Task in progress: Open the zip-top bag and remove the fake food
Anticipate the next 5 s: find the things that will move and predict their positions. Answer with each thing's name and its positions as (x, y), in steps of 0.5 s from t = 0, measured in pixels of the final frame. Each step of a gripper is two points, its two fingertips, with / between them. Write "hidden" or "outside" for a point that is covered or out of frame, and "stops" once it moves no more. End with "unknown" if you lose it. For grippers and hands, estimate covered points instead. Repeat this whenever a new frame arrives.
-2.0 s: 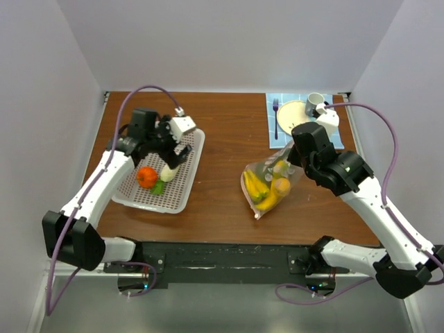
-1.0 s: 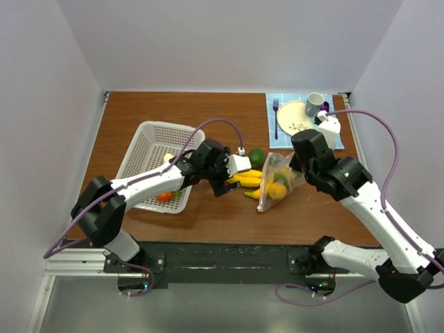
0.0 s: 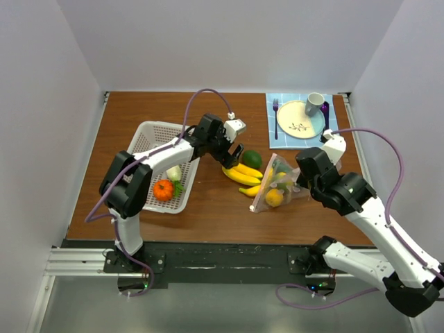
yellow banana bunch: (242, 173) (241, 174) (238, 172) (193, 125) (175, 135) (169, 146) (169, 152) (166, 150) stops
robot's left gripper: (224, 149)/(238, 164) (227, 158)/(229, 161) (226, 157)/(226, 157) (179, 111)/(180, 112) (151, 132)/(152, 132) (150, 132)/(151, 132) (141, 138)/(160, 150) (221, 120)/(237, 138) (238, 140)/(255, 153) (245, 148)/(262, 158) (246, 155)/(257, 162)
robot's right gripper: (305, 173)/(305, 173) (306, 176)/(306, 176) (307, 176)/(307, 176) (307, 180)/(307, 180) (308, 180)/(308, 180) (309, 183)/(309, 183) (308, 184)/(308, 184) (306, 185)/(306, 185) (306, 187)/(306, 187) stops

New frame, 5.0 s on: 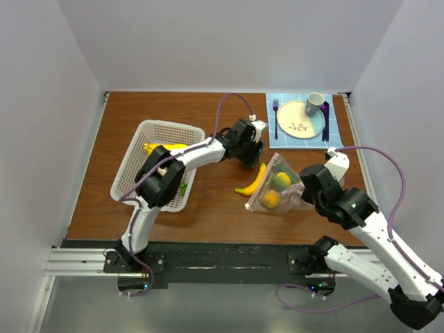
clear dotted zip-top bag: (286, 187) (286, 187) (286, 185) (286, 185) (286, 185) (286, 185) (286, 186) (286, 186) (285, 185) (286, 179) (282, 171)
single yellow banana: (254, 183) (254, 183) (254, 183) (254, 183) (254, 183) (255, 183) (253, 178) (207, 136) (173, 136) (166, 160) (166, 164)
dark green avocado: (250, 160) hidden (179, 157) hidden (180, 166) (180, 166) (180, 166) (180, 166) (180, 166) hidden (183, 165)
yellow-green mango: (281, 182) (280, 182) (279, 181) (279, 180) (279, 180) (279, 180) (278, 180) (278, 180) (277, 180) (274, 180) (262, 182)
round orange-yellow fruit: (271, 199) (270, 198) (270, 197) (270, 197) (270, 197) (269, 197) (269, 197) (269, 197) (268, 197) (271, 196) (260, 199)
green cucumber: (280, 176) (280, 176) (281, 175) (281, 175) (281, 175) (281, 175) (281, 175) (281, 175) (280, 175) (278, 174) (264, 175)
white radish with green leaves: (171, 174) (171, 174) (167, 176) (164, 176) (159, 176) (158, 176) stops
robot's left gripper: (246, 156)/(257, 162) (220, 139)/(233, 147) (158, 133)/(179, 142) (192, 146)/(209, 161) (228, 185)/(233, 206) (241, 177)/(244, 197) (242, 188)/(242, 188) (222, 155)/(222, 155) (166, 165)/(166, 165) (167, 153)/(181, 171) (214, 176)/(221, 198)
robot's right gripper: (309, 189)/(309, 189) (309, 189)/(309, 189) (309, 183)/(309, 183) (309, 182)/(309, 182) (310, 184)/(310, 184) (310, 184)/(311, 184) (311, 185)/(311, 185) (312, 185)/(312, 185) (309, 182)/(309, 182) (305, 163)/(305, 163) (293, 146)/(293, 146)

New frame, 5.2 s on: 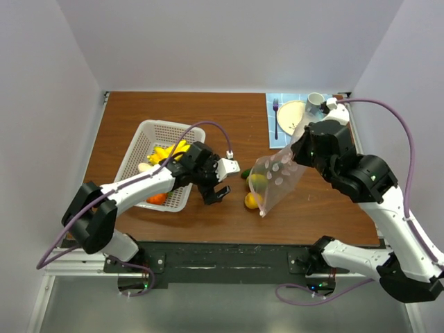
clear dotted zip-top bag: (280, 169) (293, 193) (284, 196) (285, 196) (287, 196) (292, 196) (305, 200) (307, 199) stops
yellow-green mango: (257, 183) (251, 202) (243, 203) (241, 203) (212, 148) (181, 139) hidden (156, 142) (156, 142) (156, 142) hidden
round orange-yellow fruit: (253, 200) (248, 225) (240, 241) (239, 243) (241, 243) (242, 243) (241, 243) (241, 243) (241, 243) (241, 243) hidden
green cucumber: (257, 175) (241, 184) hidden hidden (233, 178) (233, 178) (232, 180) (234, 179) (235, 178) (232, 170) (214, 140)
robot's left gripper: (215, 179)/(221, 200) (233, 184)/(236, 207) (245, 189)/(247, 212) (239, 196)/(239, 214) (215, 145)/(222, 163) (165, 133)/(178, 146) (180, 126)/(196, 144) (227, 157)/(233, 178) (232, 161)/(235, 182) (232, 170)/(233, 181) (217, 147)/(221, 158)
robot's right gripper: (294, 145)/(294, 145) (317, 176)/(317, 176) (315, 187)/(315, 187) (319, 188)/(319, 188) (322, 188)/(322, 188) (324, 189)/(324, 189) (319, 171)/(349, 181) (261, 211)/(282, 201) (240, 241)/(257, 225) (227, 248)/(243, 230) (234, 246)/(244, 236)

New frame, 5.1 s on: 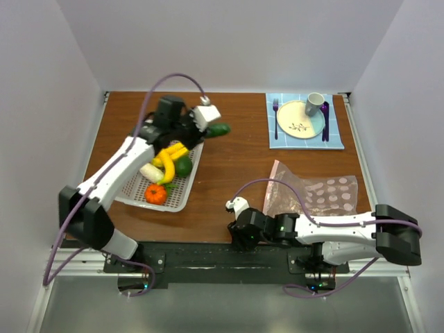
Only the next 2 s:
green cucumber: (209, 132) (169, 144) (158, 157) (149, 170) (142, 179)
robot's left gripper: (198, 130)/(204, 141) (155, 145)/(164, 153) (144, 153)/(163, 166) (141, 132)/(163, 142) (133, 110)/(158, 120)
robot's right gripper: (235, 243)/(243, 236) (191, 208)/(202, 197) (170, 185)/(182, 177) (161, 192)/(180, 178) (191, 167)/(216, 154)

